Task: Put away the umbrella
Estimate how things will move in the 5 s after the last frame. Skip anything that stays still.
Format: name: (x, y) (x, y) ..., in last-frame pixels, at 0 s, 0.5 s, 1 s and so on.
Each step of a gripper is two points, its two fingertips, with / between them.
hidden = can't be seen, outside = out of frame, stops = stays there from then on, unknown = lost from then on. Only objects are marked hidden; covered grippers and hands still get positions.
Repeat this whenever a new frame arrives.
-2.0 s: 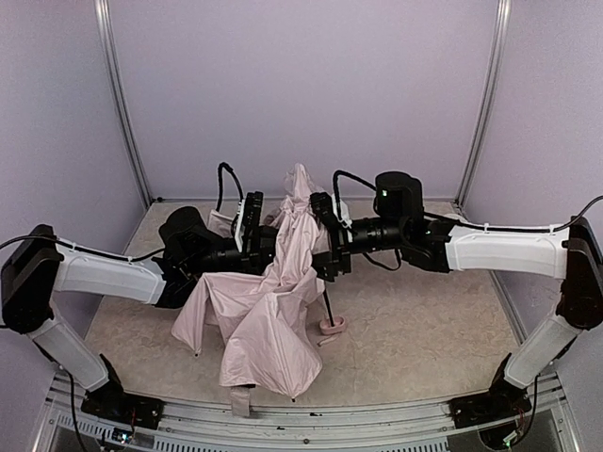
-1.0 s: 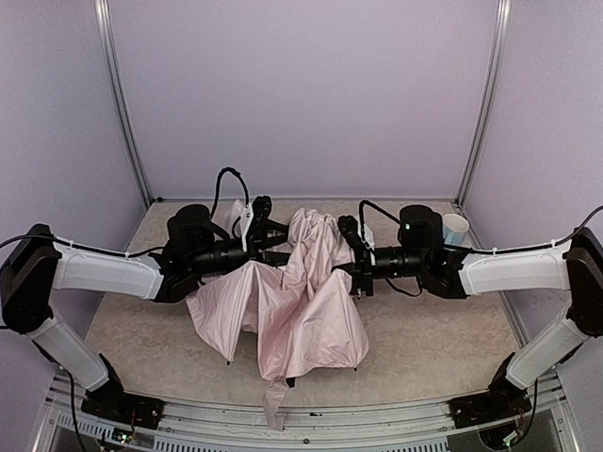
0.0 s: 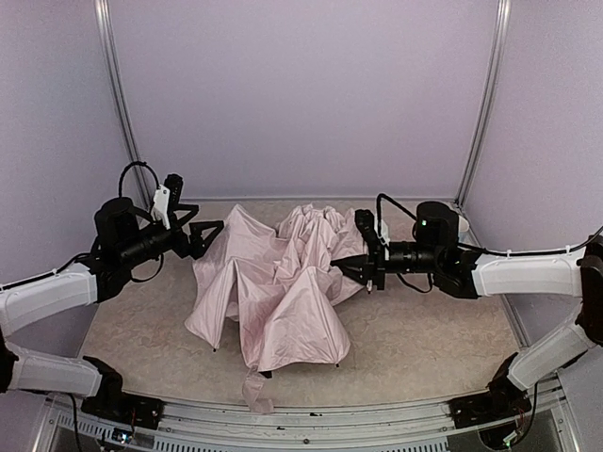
pink folding umbrella: (282, 281) (279, 275) (299, 287) (307, 287) (321, 267) (349, 236) (366, 194) (365, 199) (368, 205) (353, 174) (342, 257)
robot's left gripper: (198, 208)/(222, 223) (277, 240)/(287, 254) (320, 245)/(323, 260) (329, 247)/(333, 263) (309, 232)/(321, 254) (236, 196)/(264, 211) (284, 241)/(288, 278) (325, 285)/(322, 313) (312, 284)/(312, 284) (295, 232)/(295, 232) (290, 264)/(290, 264)
robot's right gripper: (330, 264)/(332, 250) (323, 261)/(324, 248) (309, 264)/(312, 233) (311, 260)/(311, 243) (332, 242)/(334, 236) (365, 213)/(367, 207) (383, 165)/(386, 159) (377, 169)/(380, 163) (379, 180)/(381, 173) (375, 152)/(378, 146) (360, 233)/(363, 229)

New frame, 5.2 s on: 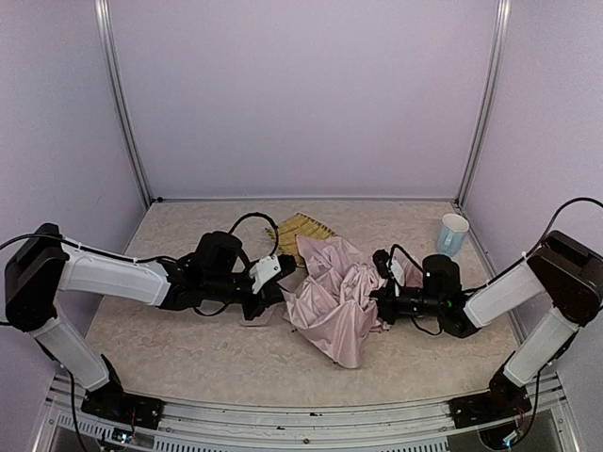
pink folding umbrella: (339, 297) (350, 240) (361, 214) (348, 251) (331, 268) (315, 286) (311, 318) (307, 325) (300, 325) stops
robot's left gripper: (289, 296)/(289, 296) (289, 306)/(289, 307) (303, 273)/(303, 273) (302, 263)/(302, 264) (275, 262)/(276, 262) (264, 254)/(271, 262) (205, 209)/(239, 216) (207, 216)/(243, 227) (229, 247)/(261, 270) (247, 264)/(276, 293) (270, 276)/(292, 303)
robot's right gripper: (356, 294)/(359, 291) (360, 226)/(362, 221) (368, 224)/(369, 217) (342, 290)/(340, 282) (323, 307)/(321, 300) (310, 321)/(307, 315) (316, 352)/(314, 347) (308, 376)/(299, 340) (289, 348)/(281, 298) (319, 302)/(325, 272) (311, 293)/(317, 280)

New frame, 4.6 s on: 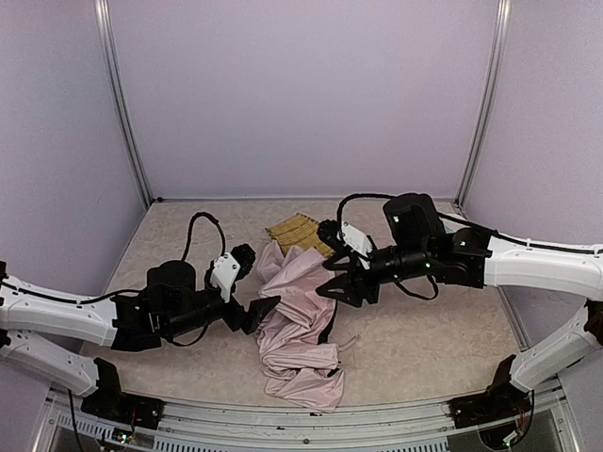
pink folding umbrella: (300, 325) (300, 327) (299, 328) (298, 326) (297, 323) (295, 321) (295, 320) (296, 319) (298, 322) (299, 318) (300, 310)
robot's left gripper: (251, 268)/(279, 298) (272, 278)/(294, 306) (308, 318)/(314, 353) (312, 363)/(308, 395) (309, 361)/(309, 362) (295, 306)/(295, 307) (291, 317)/(291, 317) (293, 316)/(293, 316) (292, 313)/(294, 317) (270, 271)/(284, 296) (289, 275)/(298, 301)
robot's right gripper: (318, 290)/(326, 266) (309, 305)/(314, 295) (309, 332)/(313, 325) (307, 331)/(311, 324) (306, 333)/(310, 326) (307, 341)/(309, 335) (325, 342)/(330, 333) (320, 313)/(330, 291) (297, 315)/(297, 315) (306, 298)/(306, 297) (303, 285)/(303, 285)

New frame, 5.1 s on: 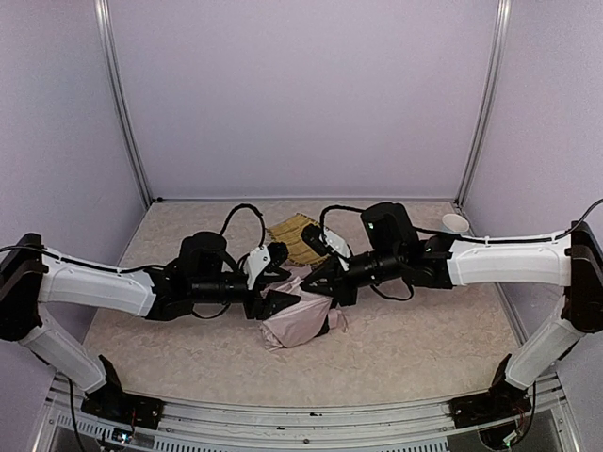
pink folding umbrella: (300, 309) (302, 307) (304, 305) (305, 303) (306, 303) (308, 306) (309, 308) (308, 296) (361, 234) (390, 222) (358, 289)
robot's left gripper: (290, 277)/(299, 298) (295, 286)/(295, 286) (299, 298)/(299, 298) (304, 301)/(304, 301) (305, 302)/(306, 302) (285, 284)/(296, 298) (254, 241)/(270, 258) (299, 271)/(310, 294) (246, 234)/(268, 247) (233, 234)/(256, 245) (234, 242)/(257, 254)
robot's right gripper: (303, 285)/(303, 285) (323, 270)/(330, 262) (325, 297)/(333, 285) (320, 326)/(315, 288) (319, 330)/(309, 301) (315, 327)/(311, 315) (320, 329)/(315, 315) (325, 302)/(319, 285) (343, 249)/(347, 234) (408, 181)/(418, 171) (339, 321)/(344, 309)

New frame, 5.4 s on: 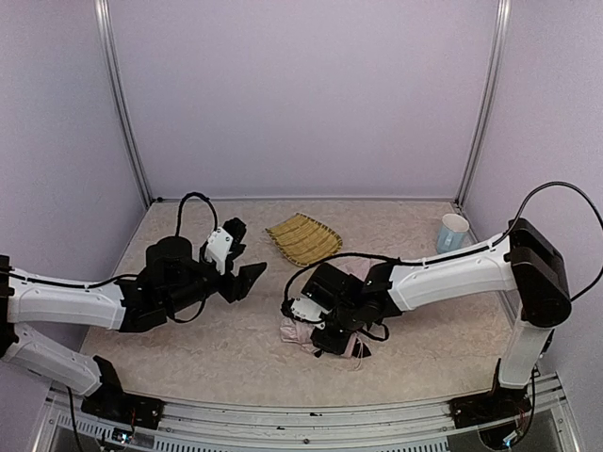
robot's left gripper: (245, 248)/(265, 265) (285, 308)/(290, 341) (307, 317)/(304, 354) (313, 337)/(310, 354) (320, 338)/(318, 352) (325, 333)/(324, 344) (324, 334)/(323, 344) (304, 321)/(305, 340) (280, 313)/(284, 345) (304, 313)/(302, 346) (309, 334)/(307, 343)
robot's right gripper: (317, 345)/(322, 334) (317, 349)/(320, 342) (317, 353)/(318, 348) (317, 351)/(319, 343) (337, 308)/(346, 285) (346, 356)/(348, 310) (339, 351)/(338, 321) (333, 344)/(334, 330) (330, 357)/(331, 344) (328, 354)/(329, 346) (325, 348)/(328, 336)

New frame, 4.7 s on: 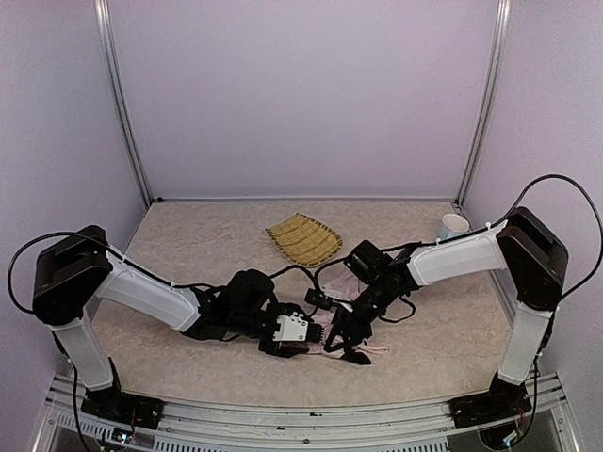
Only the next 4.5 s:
pink folding umbrella: (339, 325) (344, 328) (348, 331) (349, 332) (354, 327) (356, 326) (356, 327) (355, 324) (350, 315) (347, 299)
robot's left gripper: (311, 322)/(307, 349) (314, 335)/(313, 343) (318, 338)/(317, 347) (321, 336)/(320, 345) (327, 335)/(327, 343) (331, 337)/(331, 343) (330, 338)/(329, 344) (329, 338)/(329, 344) (301, 322)/(302, 341) (276, 289)/(281, 307)
robot's right gripper: (328, 350)/(329, 344) (328, 337)/(333, 318) (362, 313)/(378, 305) (336, 325)/(336, 325) (343, 303)/(355, 299) (355, 301)/(365, 279) (350, 352)/(351, 311) (353, 342)/(353, 318) (343, 338)/(343, 325) (351, 308)/(354, 297)

